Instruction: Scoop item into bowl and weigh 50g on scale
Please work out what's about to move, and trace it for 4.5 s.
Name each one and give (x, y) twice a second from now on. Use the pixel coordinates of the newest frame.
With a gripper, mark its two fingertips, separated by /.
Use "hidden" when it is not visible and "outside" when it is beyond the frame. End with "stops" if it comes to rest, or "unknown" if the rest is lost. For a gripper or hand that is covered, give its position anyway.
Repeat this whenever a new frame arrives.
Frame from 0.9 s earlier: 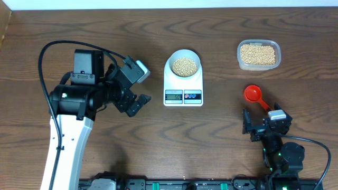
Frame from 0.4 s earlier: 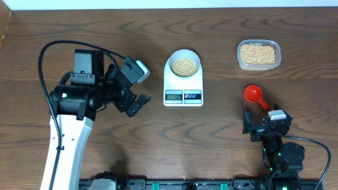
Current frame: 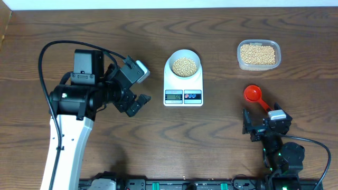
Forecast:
robot's left gripper: (131, 76)/(149, 98) (123, 89)/(149, 106) (127, 108)/(151, 120) (110, 106)/(137, 110) (97, 107)/(125, 107) stops

